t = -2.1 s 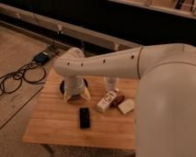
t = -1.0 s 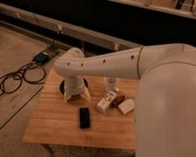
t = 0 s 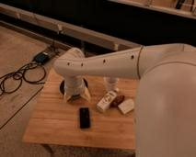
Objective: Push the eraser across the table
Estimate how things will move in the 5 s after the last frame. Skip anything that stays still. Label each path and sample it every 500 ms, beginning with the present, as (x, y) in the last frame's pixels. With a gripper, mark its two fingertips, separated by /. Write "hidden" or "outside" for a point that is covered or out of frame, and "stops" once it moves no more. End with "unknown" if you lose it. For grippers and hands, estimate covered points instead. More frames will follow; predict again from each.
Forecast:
black eraser: (85, 118) (85, 118) (85, 118) (85, 118) (85, 118) (85, 118) (85, 118) (85, 118) (85, 116) (85, 115) (86, 109)
robot's right gripper: (67, 103)/(89, 101) (68, 104)/(90, 102) (67, 111)/(88, 109) (65, 124)/(87, 119) (62, 132)/(85, 127) (59, 141)/(81, 135) (58, 144)/(79, 136) (59, 140)/(80, 134) (62, 139)/(82, 133) (63, 134)/(82, 129) (64, 128)/(83, 123)

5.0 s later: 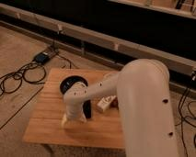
black eraser: (86, 109) (89, 103) (90, 99) (91, 96) (94, 94) (96, 91) (98, 90) (99, 89) (100, 89) (100, 88) (101, 86)
robot's right gripper: (64, 128)/(83, 123) (66, 122)/(84, 117) (65, 117)/(83, 112) (66, 113)/(83, 107) (69, 110)/(85, 104) (71, 108)/(86, 101) (73, 105)/(89, 99) (75, 104)/(90, 97) (78, 103)/(92, 96) (79, 105)/(92, 96) (82, 104)/(93, 93)

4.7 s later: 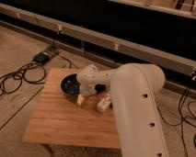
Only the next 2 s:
black eraser: (101, 87) (101, 85) (102, 83) (102, 82) (102, 81)
robot's right gripper: (80, 105)/(92, 96) (83, 103)/(94, 92) (87, 100)/(97, 89) (88, 97)/(98, 86) (88, 96)/(98, 85)

